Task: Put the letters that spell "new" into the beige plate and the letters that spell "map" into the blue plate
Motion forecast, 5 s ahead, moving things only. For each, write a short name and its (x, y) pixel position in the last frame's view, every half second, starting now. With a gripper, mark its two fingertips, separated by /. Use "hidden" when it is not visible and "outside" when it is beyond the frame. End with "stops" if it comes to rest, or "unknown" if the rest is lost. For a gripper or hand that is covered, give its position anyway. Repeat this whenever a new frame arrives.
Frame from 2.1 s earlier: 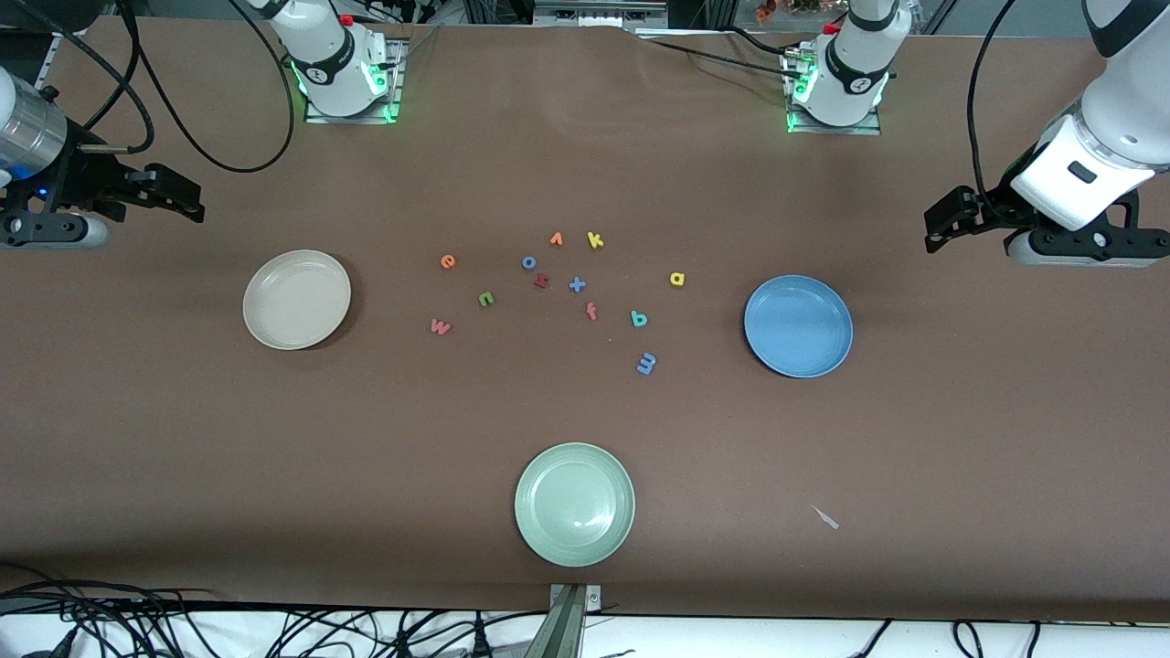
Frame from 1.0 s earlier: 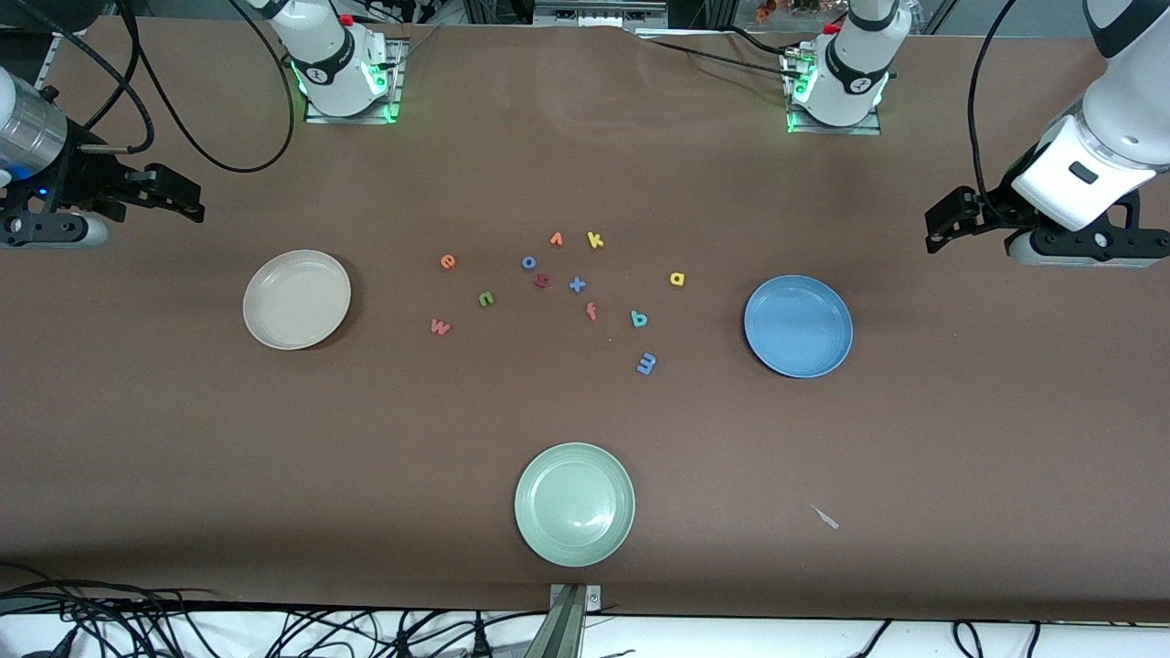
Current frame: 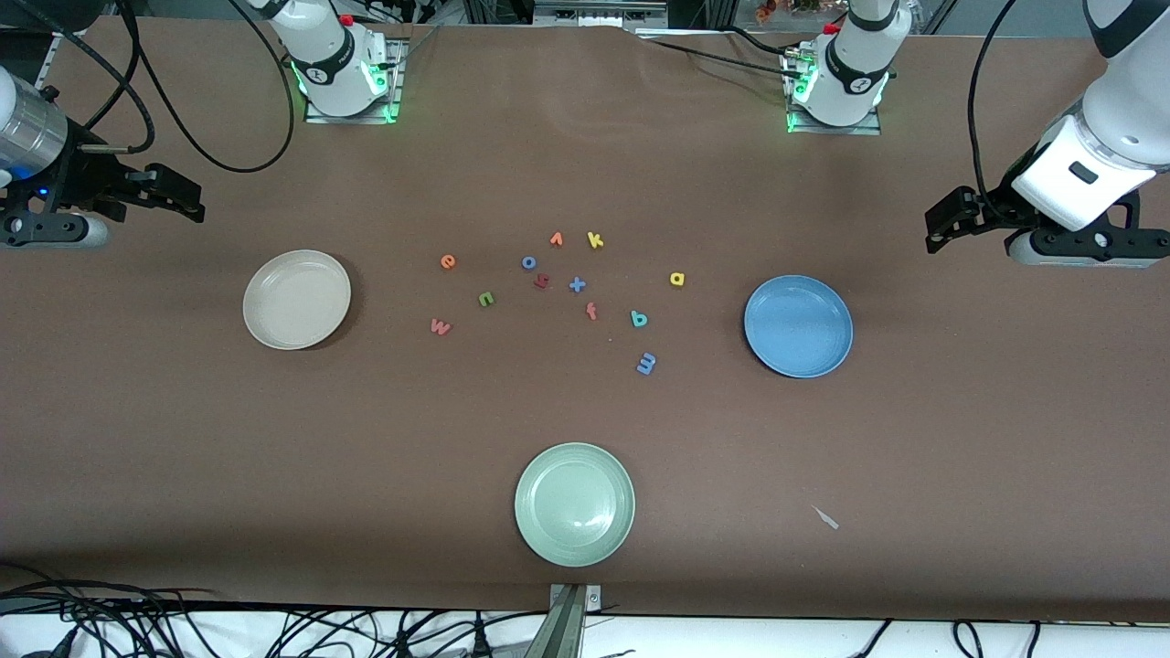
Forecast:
robot's left gripper: (930, 246)/(1003, 248) (930, 246)/(1003, 248) (930, 246)/(1003, 248) (931, 247)/(1003, 249) (872, 273)/(939, 280) (771, 283)/(831, 296) (687, 273)/(740, 286) (680, 279)/(729, 292) (679, 281)/(726, 293) (656, 273)/(702, 278) (655, 272)/(701, 276)
robot's right gripper: (128, 215)/(199, 216) (146, 217)/(217, 216) (206, 246)/(275, 238) (297, 298)/(357, 284) (381, 310)/(435, 299) (408, 283)/(457, 277) (416, 266)/(462, 261) (426, 263)/(466, 258) (434, 263)/(460, 260) stops

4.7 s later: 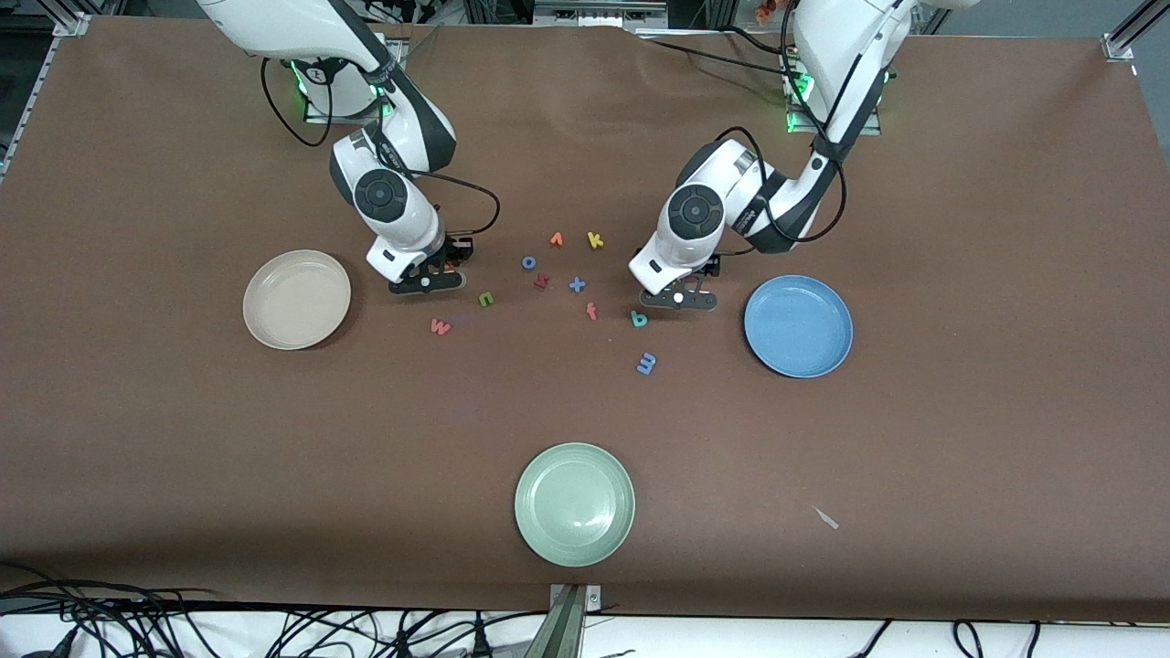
orange letter e: (448, 261) hidden hidden hidden hidden hidden (329, 309) (329, 309) (329, 309) (329, 309) hidden
robot's left gripper: (649, 270)/(695, 274) (658, 272)/(703, 277) (660, 270)/(705, 275) (664, 273)/(696, 276) (671, 276)/(688, 278) (678, 279)/(692, 281) (766, 298)/(780, 304) (806, 316)/(818, 325) (794, 316)/(814, 334) (744, 301)/(783, 335) (679, 292)/(722, 319)
robot's right gripper: (437, 264)/(455, 262) (436, 269)/(450, 268) (357, 293)/(372, 290) (307, 304)/(322, 300) (292, 306)/(331, 295) (345, 319)/(391, 294) (388, 329)/(427, 299) (415, 328)/(447, 295) (423, 335)/(449, 304) (428, 335)/(444, 315) (433, 332)/(441, 321)

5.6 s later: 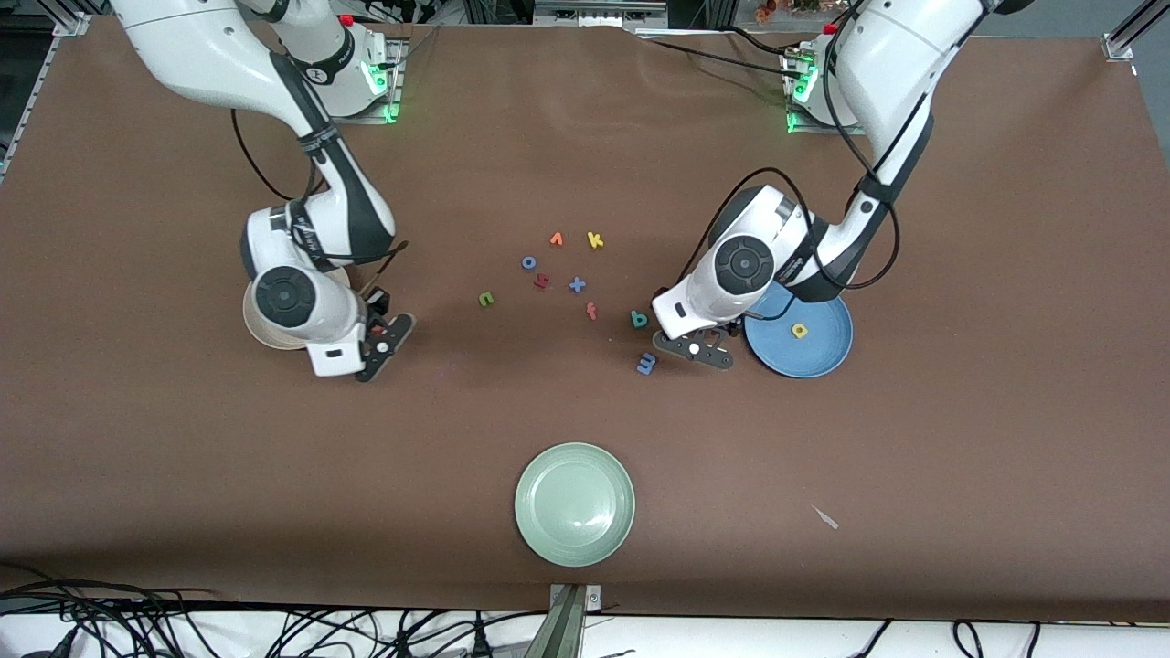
blue letter m: (645, 364) hidden hidden hidden hidden hidden hidden hidden hidden (777, 349) (777, 349)
robot's left gripper: (665, 313)/(711, 329) (647, 344)/(694, 358) (628, 355)/(673, 373) (637, 359)/(668, 373) (643, 363)/(662, 371) (668, 367)/(681, 373) (748, 360)/(762, 366) (778, 342)/(791, 347) (760, 340)/(800, 355) (678, 319)/(728, 323) (630, 324)/(678, 320)
robot's right gripper: (368, 335)/(377, 324) (318, 308)/(328, 297) (300, 305)/(314, 289) (326, 310)/(365, 281) (398, 297)/(441, 276) (453, 303)/(494, 280) (460, 306)/(497, 286) (469, 301)/(497, 287) (475, 300)/(492, 292) (478, 300)/(489, 295) (438, 309)/(450, 304)

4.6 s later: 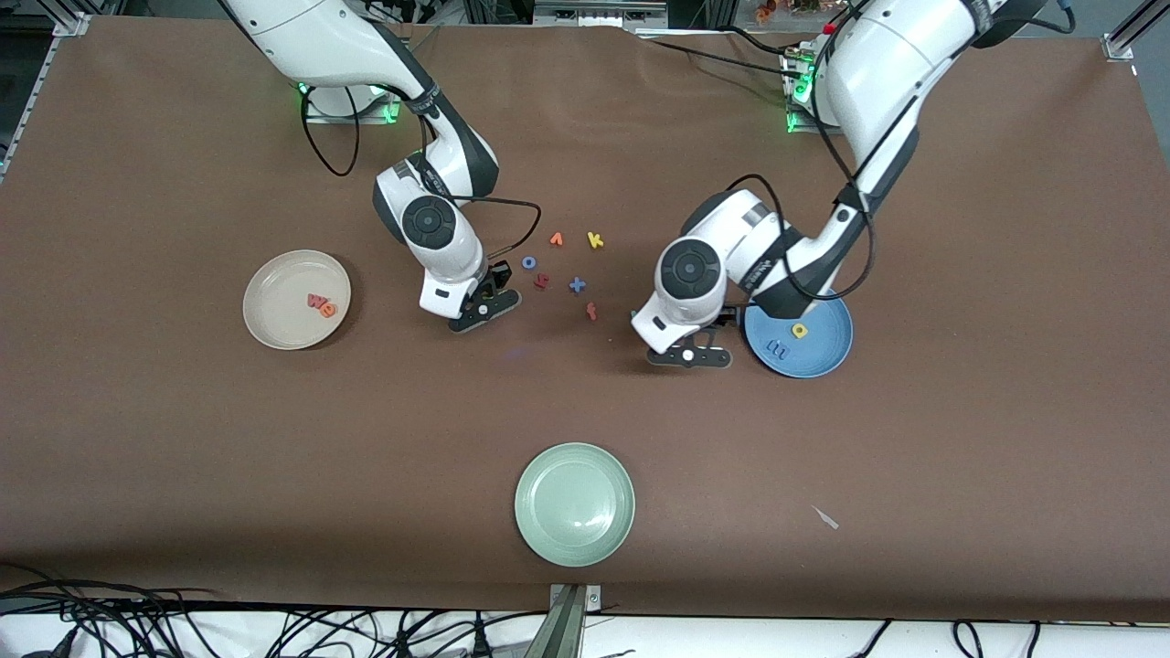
robot's left gripper: (666, 320)/(716, 322) (626, 324)/(673, 319) (620, 325)/(664, 320) (623, 322)/(658, 318) (623, 318)/(651, 314) (631, 320)/(645, 318) (677, 335)/(692, 334) (772, 342)/(788, 342) (770, 330)/(786, 331) (766, 338)/(815, 340) (823, 338)/(887, 336)
robot's right gripper: (478, 301)/(490, 296) (425, 311)/(438, 305) (343, 308)/(356, 303) (292, 299)/(308, 294) (264, 296)/(312, 279) (252, 285)/(305, 265) (240, 272)/(298, 249) (219, 262)/(286, 242) (164, 245)/(236, 229) (126, 222)/(201, 210) (107, 207)/(185, 197)

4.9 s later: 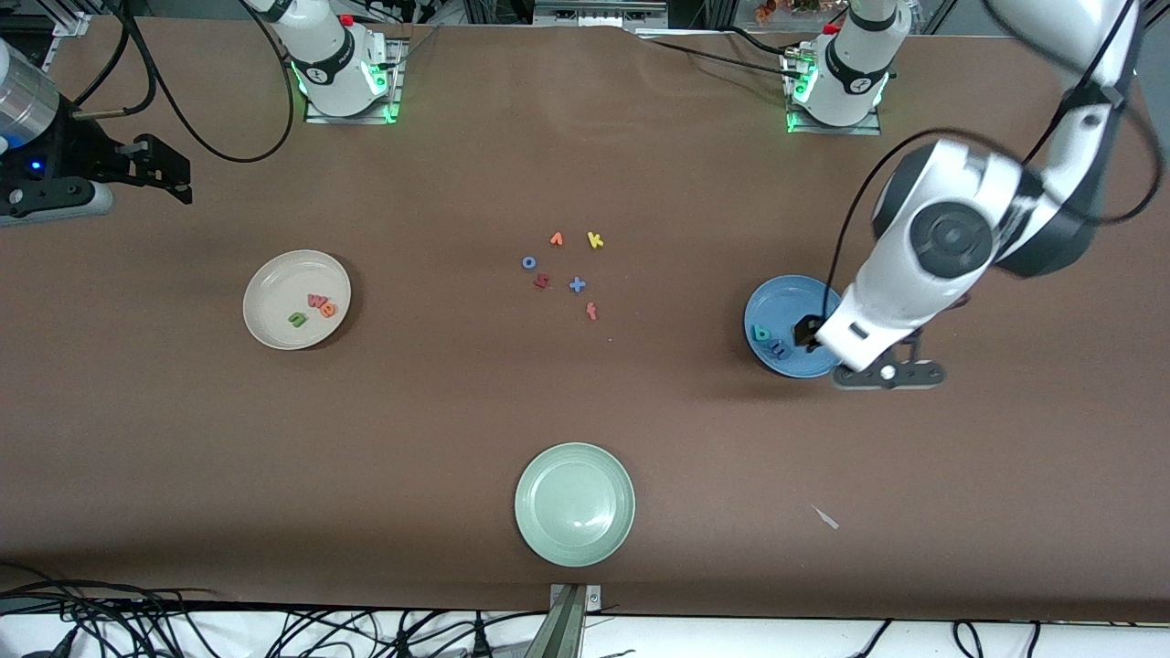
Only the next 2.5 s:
robot's left gripper: (808, 346)/(868, 344) (886, 269)/(965, 271) (925, 244)/(1002, 252) (930, 223)/(1010, 231) (931, 205)/(1009, 211) (932, 210)/(1010, 216)

